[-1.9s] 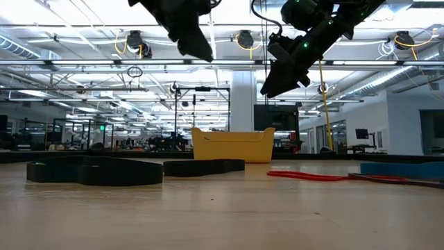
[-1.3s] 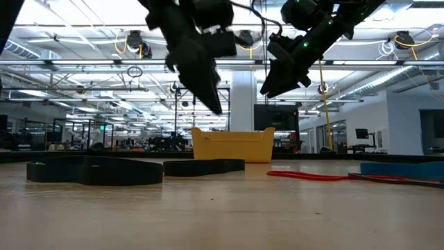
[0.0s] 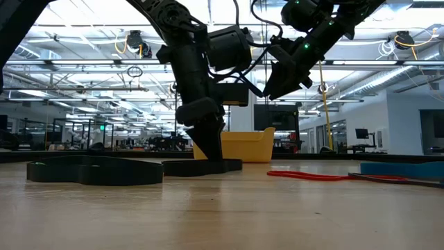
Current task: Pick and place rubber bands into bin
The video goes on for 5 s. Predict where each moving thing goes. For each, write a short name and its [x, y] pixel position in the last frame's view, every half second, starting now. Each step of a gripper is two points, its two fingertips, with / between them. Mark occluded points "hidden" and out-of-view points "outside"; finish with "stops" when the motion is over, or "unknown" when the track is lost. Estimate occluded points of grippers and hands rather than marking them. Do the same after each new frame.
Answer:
black rubber band: [202, 167] [204, 167] [196, 120] [199, 64] hidden hidden hidden hidden hidden hidden hidden
robot's left gripper: [219, 166]/[218, 168] [218, 167]/[218, 167] [206, 109]/[206, 109] [210, 32]/[210, 32] [225, 52]/[225, 52] [231, 122]/[231, 122] [231, 137]/[232, 138] [230, 135]/[234, 138] [225, 107]/[231, 108] [217, 74]/[222, 64] [175, 83]/[171, 71]

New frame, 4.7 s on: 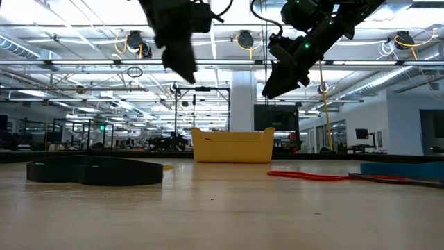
robot's left gripper: [194, 83]/[195, 72] [168, 98]/[159, 91] [162, 126]/[149, 127] [174, 118]/[159, 122] [167, 127]/[149, 131] [158, 167]/[139, 171] [145, 180]/[138, 181] [150, 170]/[149, 170] [177, 99]/[176, 99] [188, 98]/[187, 98] [189, 98]/[185, 98]

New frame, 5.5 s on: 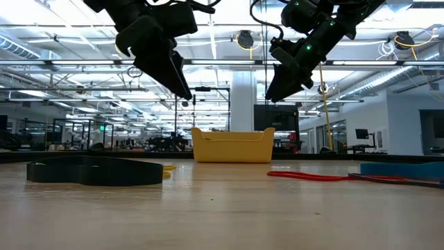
yellow rubber band: [140, 170] [140, 170] [140, 170] [140, 170] [141, 170] [141, 170] [144, 170] [148, 165] [166, 138] [208, 82] [217, 79]
robot's left gripper: [191, 98]/[184, 95] [168, 110]/[149, 108] [155, 140]/[130, 142] [157, 161]/[133, 165] [143, 178]/[128, 181] [147, 178]/[143, 179] [152, 178]/[149, 178] [150, 174]/[150, 175] [177, 113]/[177, 113] [211, 59]/[211, 59] [219, 66]/[219, 66]

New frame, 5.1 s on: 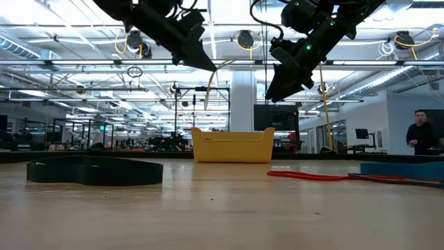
yellow rubber band: [216, 81] [221, 117] [225, 138] hidden hidden hidden hidden hidden hidden hidden hidden
blue rubber band: [405, 170] [405, 170] [405, 170] [405, 170] [405, 170] [405, 170] [405, 170] [405, 170] [405, 170] [405, 170] [325, 109]
robot's left gripper: [216, 69]/[216, 69] [222, 102]/[222, 102] [221, 128]/[222, 128] [229, 116]/[230, 116] [230, 114]/[231, 114] [230, 114]/[231, 114] [230, 114]/[231, 114] [230, 114]/[231, 114] [230, 114]/[231, 114] [232, 108]/[233, 108] [232, 51]/[233, 50]
robot's right gripper: [270, 97]/[276, 99] [272, 98]/[278, 101] [276, 101]/[283, 104] [274, 91]/[280, 95] [309, 44]/[305, 55] [361, 106]/[358, 109] [377, 143]/[373, 140] [385, 165]/[384, 163] [383, 165]/[381, 163] [378, 164]/[378, 164] [315, 82]/[315, 82]

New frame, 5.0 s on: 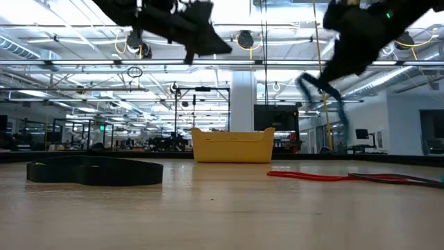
blue rubber band: [325, 109] [275, 60] [242, 95] [236, 117] [236, 129] hidden hidden hidden hidden hidden hidden
robot's left gripper: [232, 51]/[233, 50] [219, 35]/[219, 34] [211, 48]/[212, 46] [209, 50]/[209, 48] [207, 53]/[208, 51] [208, 53]/[208, 51] [207, 49]/[207, 47] [202, 40]/[201, 38] [207, 25]/[207, 22] [210, 24]/[208, 4] [188, 40]/[174, 22]
robot's right gripper: [315, 82]/[315, 82] [268, 26]/[268, 26] [240, 71]/[240, 71] [241, 118]/[241, 117] [242, 123]/[242, 123] [240, 122]/[244, 121] [246, 82]/[252, 84] [269, 72]/[270, 74] [277, 83]/[278, 84] [285, 73]/[286, 77] [286, 70]/[287, 75]

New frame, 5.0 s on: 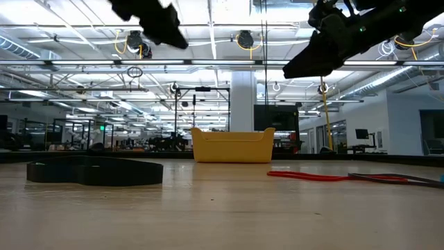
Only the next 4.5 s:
black rubber band: [95, 171] [95, 171] [95, 171] [94, 164] [122, 112] [194, 60] [210, 71] [221, 116] [231, 137] [232, 140]
robot's left gripper: [186, 47]/[172, 29] [156, 142]/[140, 139] [139, 175]/[126, 175] [128, 175]/[127, 175] [160, 74]/[160, 73] [218, 6]/[218, 5] [225, 40]/[225, 40] [227, 103]/[228, 103] [226, 120]/[228, 121] [226, 117]/[232, 119]

